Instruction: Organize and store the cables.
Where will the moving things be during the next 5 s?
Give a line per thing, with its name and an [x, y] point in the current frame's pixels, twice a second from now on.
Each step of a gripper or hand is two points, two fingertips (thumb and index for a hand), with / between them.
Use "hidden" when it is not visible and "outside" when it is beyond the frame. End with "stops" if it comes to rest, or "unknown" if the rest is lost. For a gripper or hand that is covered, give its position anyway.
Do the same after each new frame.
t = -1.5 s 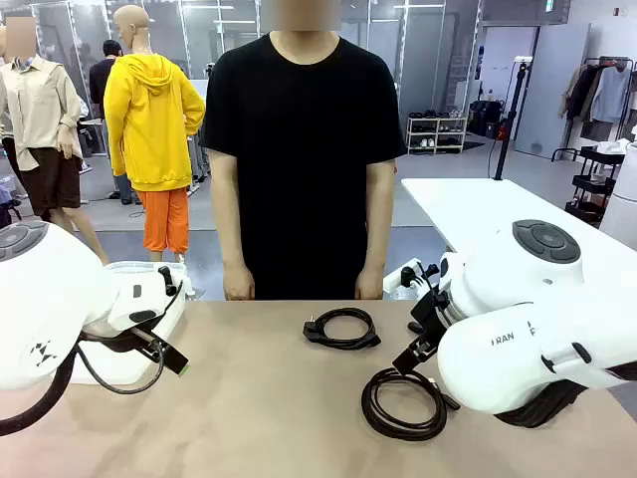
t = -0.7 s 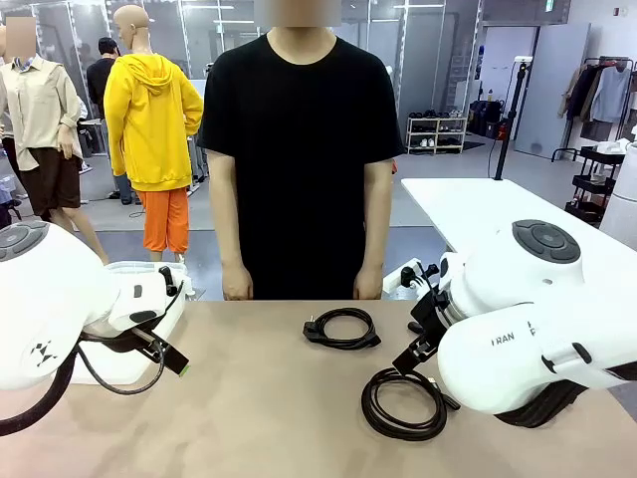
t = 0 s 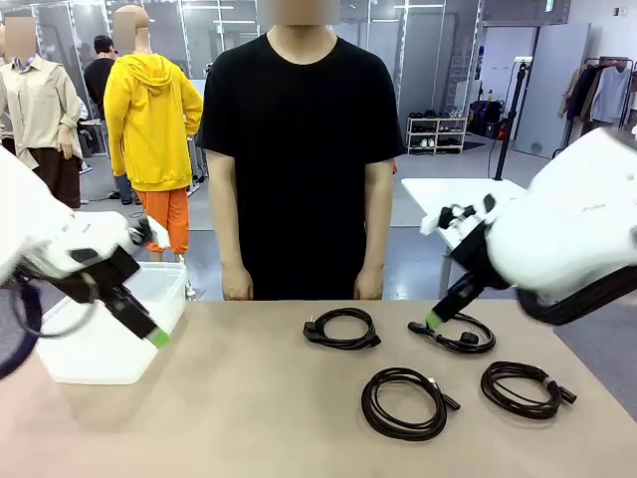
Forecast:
coiled black power cord: [342, 329] [342, 329] [342, 329] [342, 329] [342, 329] [342, 329] [343, 292] [345, 255] [351, 221] [378, 199] [425, 196]
hand on the left: [251, 298]/[245, 304] [249, 298]/[243, 304] [248, 298]/[241, 304] [245, 298]/[238, 305] [240, 300]/[232, 311] [262, 296]/[255, 300] [297, 278]/[295, 287] [333, 261]/[336, 274] [368, 240]/[375, 256] [401, 205]/[406, 218] [452, 223]/[453, 231]
hand on the right: [356, 297]/[363, 303] [354, 297]/[361, 302] [352, 297]/[359, 301] [348, 296]/[355, 300] [355, 276]/[360, 287] [351, 325]/[362, 336] [353, 292]/[363, 304] [355, 260]/[364, 273] [362, 228]/[371, 241] [392, 198]/[399, 209] [423, 190]/[434, 200]
robot's left gripper: [166, 343]/[147, 319] [69, 332]/[68, 304] outside outside stops
robot's right gripper: [455, 298]/[429, 321] [536, 285]/[520, 312] outside/[632, 321] outside stops

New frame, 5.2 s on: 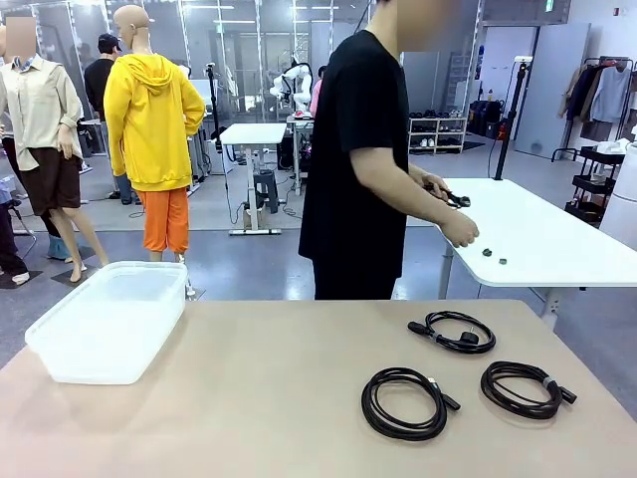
coiled black power cord: [446, 196] [448, 203] [451, 210] [447, 214] [423, 207] [412, 211] [410, 214] [418, 216] [425, 214] [425, 213] [425, 204]
small grey cable strap: [487, 252] hidden hidden hidden hidden hidden hidden hidden [424, 196] [426, 197] [427, 187]
hand on the left: [475, 235]/[473, 242] [465, 220]/[465, 228] [456, 206]/[457, 214] [446, 192]/[448, 200] [433, 185]/[432, 195] [417, 187]/[416, 196] [414, 192]/[413, 200] [420, 194]/[420, 202] [424, 193]/[427, 201] [428, 190]/[434, 196] [429, 179]/[432, 186]
hand on the right: [436, 189]/[448, 199] [441, 189]/[453, 198] [445, 189]/[458, 196] [444, 188]/[456, 194] [420, 182]/[430, 190] [406, 181]/[416, 188] [408, 184]/[418, 191] [417, 186]/[427, 196] [423, 186]/[433, 198] [425, 184]/[436, 194] [426, 174]/[436, 185]
robot's right gripper: outside [609, 281]/[589, 299] [521, 278]/[498, 292] [483, 292]/[458, 307] [464, 302]/[438, 318] [465, 302]/[439, 318] [455, 320]/[430, 335] [448, 333]/[423, 347] [436, 346]/[433, 348] [437, 342]/[433, 344] [439, 330]/[434, 332]

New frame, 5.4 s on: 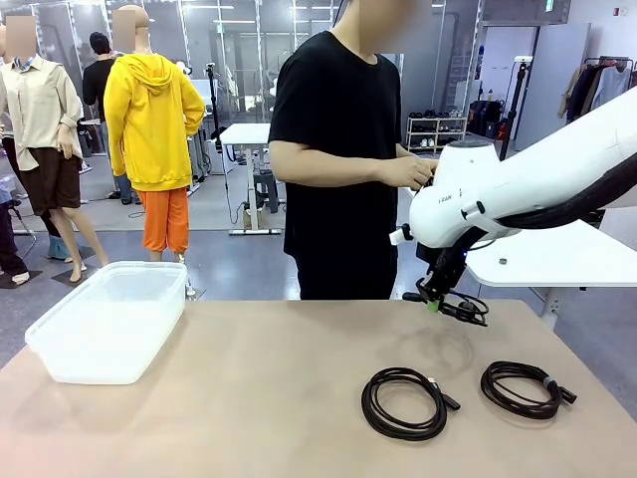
coiled black power cord: [428, 189] hidden hidden [414, 193] [416, 196] [420, 196] hidden [418, 202] stops
black power cord with grey strap: [449, 308] [409, 302] [366, 335] [323, 367] [320, 387] stops
small grey cable strap: hidden hidden hidden [431, 147] [438, 173] [438, 176] [435, 171] [432, 189] [435, 187] hidden hidden
hand on the left: [435, 164]/[432, 174] outside outside [435, 155]/[438, 170] [438, 167]/[441, 178] [445, 174]/[452, 179] [434, 177]/[437, 189] [436, 175]/[439, 185] [440, 171]/[442, 182] [444, 170]/[446, 180] [444, 175]/[447, 184]
hand on the right: [428, 161]/[438, 168] outside outside [433, 155]/[444, 170] [434, 159]/[443, 171] [434, 164]/[445, 169] [434, 170]/[441, 183] [438, 176]/[442, 189] [441, 177]/[442, 190] [444, 178]/[444, 190] [442, 173]/[447, 185]
robot's right gripper: [436, 307]/[431, 310] [395, 304]/[392, 308] [337, 324]/[334, 330] [320, 378]/[319, 384] [316, 402]/[313, 426] [317, 381]/[311, 414] [349, 342]/[339, 377] [442, 318]/[426, 342] [541, 325]/[514, 338] [573, 344]/[545, 356] [577, 349]/[557, 366]

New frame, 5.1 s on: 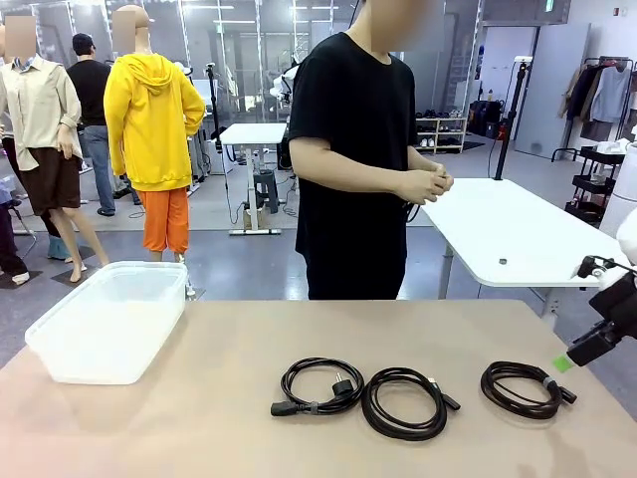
coiled black power cord: [418, 200] [421, 210] [425, 220] [419, 232] [403, 248] [425, 308] [431, 325] [434, 331] stops
small grey cable strap: hidden hidden [432, 224] [425, 233] [409, 251] [436, 323] [441, 342] [441, 348] stops
hand on the left: [444, 176]/[447, 185] [431, 194]/[434, 205] [417, 211]/[421, 224] [408, 226]/[412, 241] [394, 245]/[399, 260] [315, 275]/[313, 285] outside outside outside outside outside
hand on the right: [441, 171]/[447, 183] [436, 190]/[446, 200] [432, 208]/[446, 216] [421, 224]/[437, 232] [408, 242]/[422, 251] [411, 284]/[427, 297] [415, 285]/[428, 296] [418, 275]/[429, 283] [400, 273]/[403, 280] [405, 294]/[413, 298] [417, 293]/[423, 298]
robot's left gripper: outside outside [92, 345]/[102, 305] [166, 364]/[183, 321] [168, 363]/[184, 320] [188, 374]/[201, 331] [258, 386]/[262, 344] [294, 397]/[295, 357] [312, 408]/[314, 370] [322, 415]/[323, 378] [318, 425]/[320, 400]

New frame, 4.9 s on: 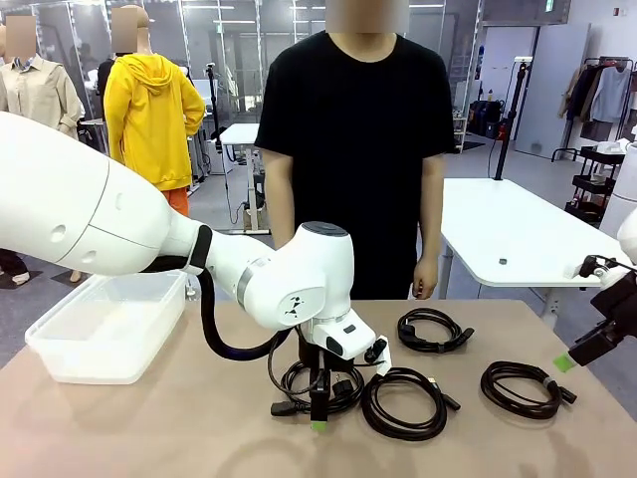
black power cord with grey strap: [320, 387] [320, 387] [323, 379] [322, 364] [313, 347] [311, 343] [262, 302] [198, 259] [140, 255] [137, 259] [122, 261]
large black cable coil: [406, 403] [406, 403] [406, 403] [406, 403] [406, 403] [406, 403] [406, 403] [406, 403] [405, 400] [396, 372] [368, 296]
hand on the left: outside outside outside outside [270, 294]/[264, 300] [254, 295]/[247, 301] [258, 295]/[252, 301] [269, 292]/[265, 299] [281, 285]/[277, 294] [285, 285]/[281, 294] [274, 290]/[269, 298]
hand on the right: [415, 293]/[420, 298] [423, 295]/[430, 300] [423, 296]/[430, 301] [410, 296]/[418, 301] [384, 295]/[391, 300] [366, 295]/[373, 301] [377, 286]/[379, 295] [397, 298]/[400, 311] [421, 384]/[450, 396] [413, 373]/[437, 389] [376, 300]/[385, 323]
robot's left gripper: [319, 426]/[321, 392] [317, 422]/[318, 400] [319, 411]/[319, 405] [321, 373]/[321, 367] [305, 364]/[307, 357] [305, 364]/[307, 357] [277, 316]/[280, 310] [170, 275]/[176, 269] [121, 276]/[127, 269] [123, 279]/[129, 272] [86, 275]/[91, 268]

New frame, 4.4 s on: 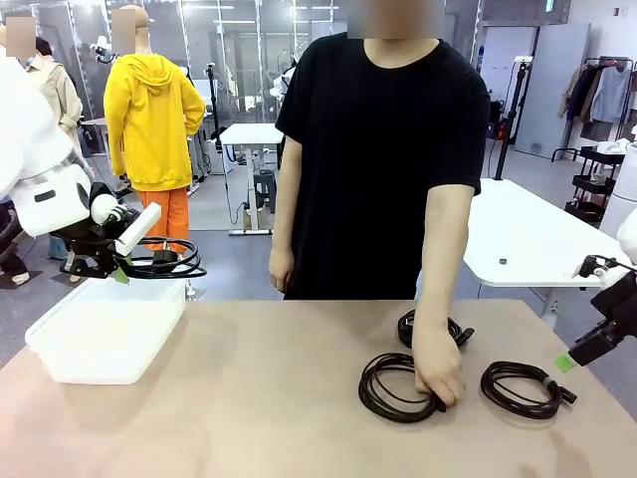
black power cord with grey strap: [140, 259] [125, 261] [110, 263] [114, 304] [117, 324] stops
large black cable coil: [401, 387] [374, 311] [346, 235] [302, 219] [302, 209] [318, 197] [334, 189] [346, 185] [346, 168] [348, 159] [350, 166]
hand on the left: [288, 284]/[284, 293] [276, 289]/[271, 297] [265, 294]/[259, 301] [290, 283]/[293, 288] [305, 216]/[313, 235] [318, 193]/[325, 203] [333, 182]/[335, 191] [340, 178]/[342, 186] [343, 153]/[342, 160] [346, 138]/[350, 147] [351, 149]/[354, 158]
hand on the right: [421, 387]/[448, 402] [383, 315]/[396, 337] [345, 242]/[343, 271] [317, 223]/[314, 240] [312, 205]/[305, 220] [324, 193]/[322, 205] [344, 185]/[338, 194] [360, 180]/[348, 190] [362, 158]/[359, 169] [357, 137]/[358, 146] [358, 147]/[359, 156]
robot's left gripper: [125, 280]/[131, 272] [90, 275]/[95, 268] [100, 281]/[104, 275] [105, 320]/[110, 313] [98, 335]/[121, 307] [95, 333]/[119, 304] [92, 335]/[116, 306] [94, 335]/[118, 306] [101, 316]/[121, 288] [72, 311]/[92, 281] [28, 330]/[48, 291]

